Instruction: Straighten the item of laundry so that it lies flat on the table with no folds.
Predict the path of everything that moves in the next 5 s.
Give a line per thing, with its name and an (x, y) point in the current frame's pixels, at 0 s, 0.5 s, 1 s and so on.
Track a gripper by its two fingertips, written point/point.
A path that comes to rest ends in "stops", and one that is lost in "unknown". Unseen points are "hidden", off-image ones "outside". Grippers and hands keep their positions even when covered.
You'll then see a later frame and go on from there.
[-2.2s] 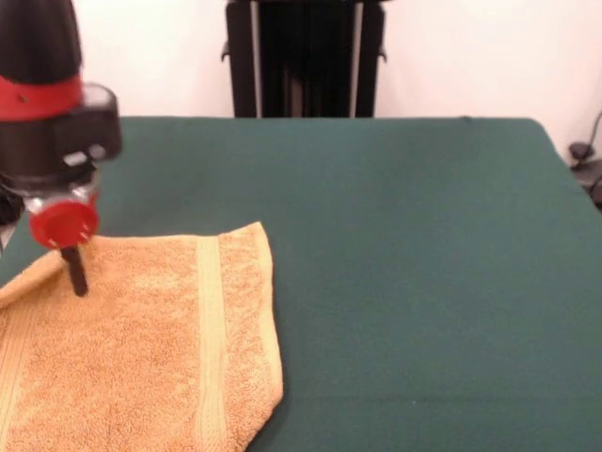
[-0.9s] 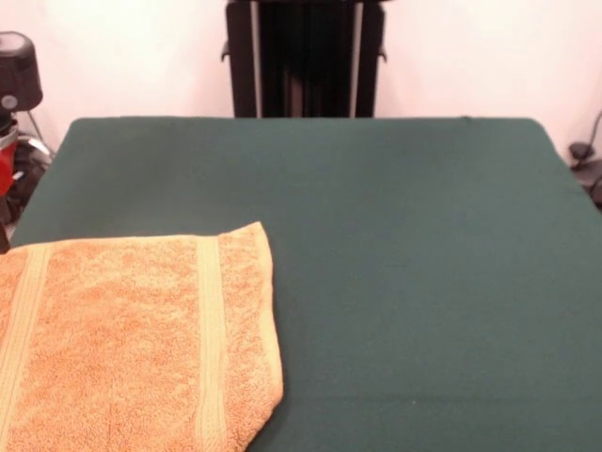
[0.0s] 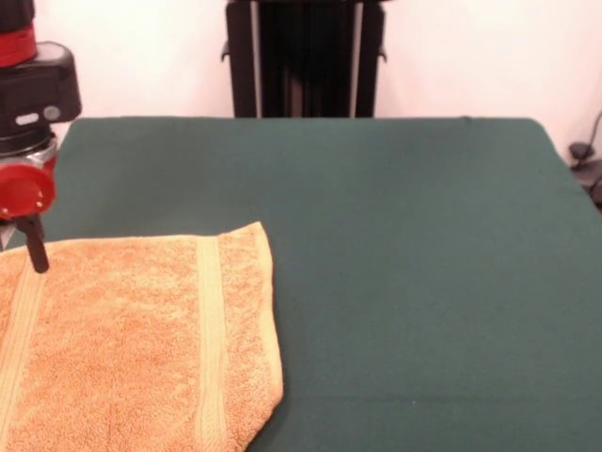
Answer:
orange towel: (120, 346) (120, 346) (120, 346) (120, 346) (121, 346) (127, 348) (132, 351) stops
gripper: (42, 287)/(39, 263) (113, 327)/(106, 304) (165, 357)/(157, 333) (211, 389)/(203, 364) (238, 427)/(232, 401) (254, 450)/(249, 426) outside/(248, 447) outside (233, 397)/(233, 397) (219, 332)/(219, 332) (291, 307)/(291, 307)

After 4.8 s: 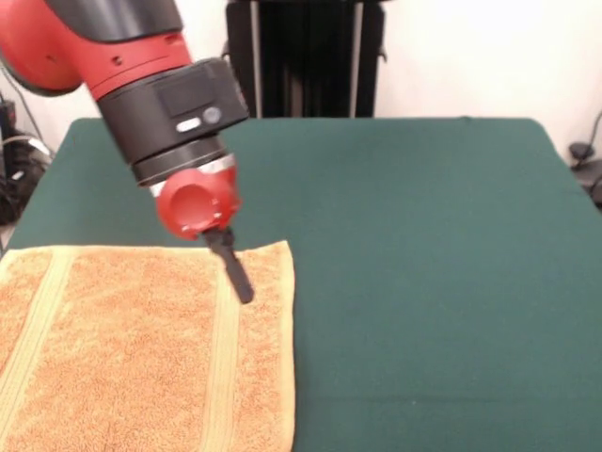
gripper: (244, 317)/(244, 317) (313, 308)/(313, 308) (353, 295)/(353, 295) (275, 237)/(275, 237) (87, 201)/(87, 201) (28, 217)/(28, 217) (83, 247)/(83, 247) (119, 272)/(119, 272) (144, 293)/(144, 293) (149, 300)/(149, 300) (162, 305)/(162, 305)

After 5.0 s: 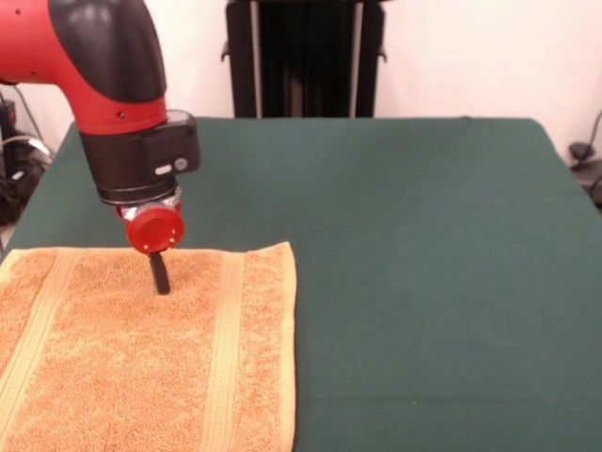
gripper: (162, 305)/(162, 305) (232, 294)/(232, 294) (292, 268)/(292, 268) (289, 278)/(277, 262) (254, 286)/(247, 269) (231, 322)/(227, 304) (231, 326)/(226, 308) (232, 329)/(228, 311) (230, 325)/(230, 325) stops

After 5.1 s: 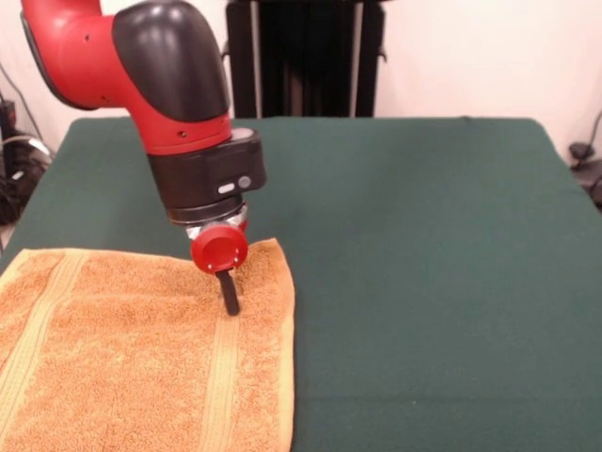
orange towel: (139, 355) (140, 355) (156, 360) (188, 360) (198, 359) (193, 356) (164, 350) (145, 344) (147, 344) (158, 346) (173, 347)
gripper: (231, 325)/(231, 325) (232, 324)/(232, 324) (257, 336)/(257, 336) (306, 340)/(306, 340) (317, 336)/(317, 336) (310, 329)/(310, 329) (248, 321)/(248, 321) (208, 300)/(208, 300) (210, 298)/(210, 298) (251, 306)/(251, 306) (288, 313)/(288, 313)

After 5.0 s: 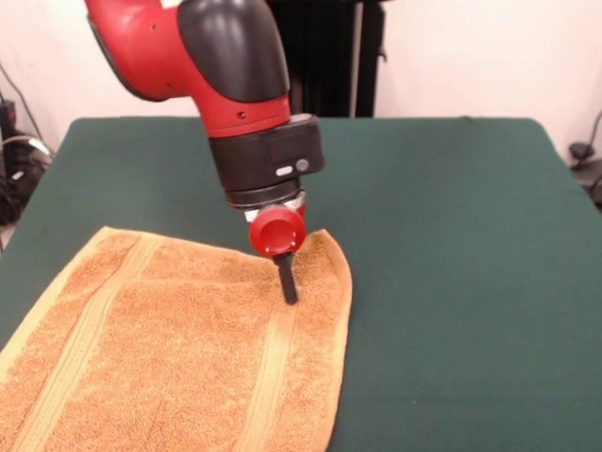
orange towel: (173, 347) (185, 348) (201, 348) (200, 346) (178, 346) (145, 338) (92, 324) (49, 309) (45, 309) (58, 328) (83, 345)
gripper: (289, 313)/(289, 313) (306, 315)/(306, 315) (322, 310)/(322, 310) (318, 298)/(318, 298) (254, 303)/(254, 303) (200, 300)/(200, 300) (131, 278)/(131, 278) (70, 267)/(70, 267) (69, 269)/(69, 269) (78, 281)/(78, 281) (131, 307)/(131, 307)

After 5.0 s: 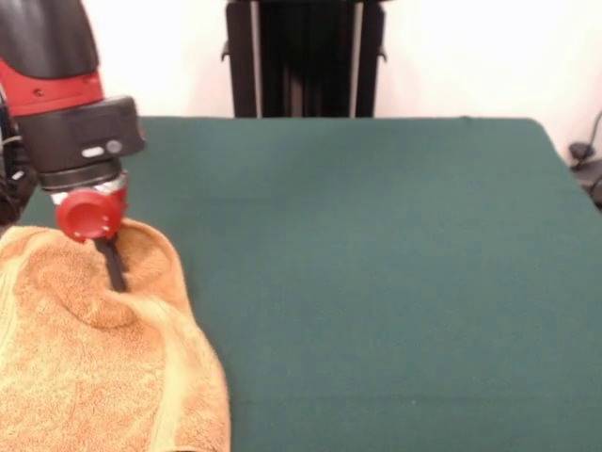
orange towel: (81, 345) (100, 350) (109, 349) (127, 348) (153, 348) (161, 347) (166, 347) stops
gripper: (116, 303)/(116, 303) (186, 312)/(186, 312) (207, 303)/(207, 303) (224, 300)/(224, 300) (266, 299)/(266, 299) (274, 297)/(274, 297) (276, 296)/(276, 296) (273, 305)/(279, 293) (264, 306)/(271, 292) (196, 308)/(207, 290) (67, 268)/(81, 247)

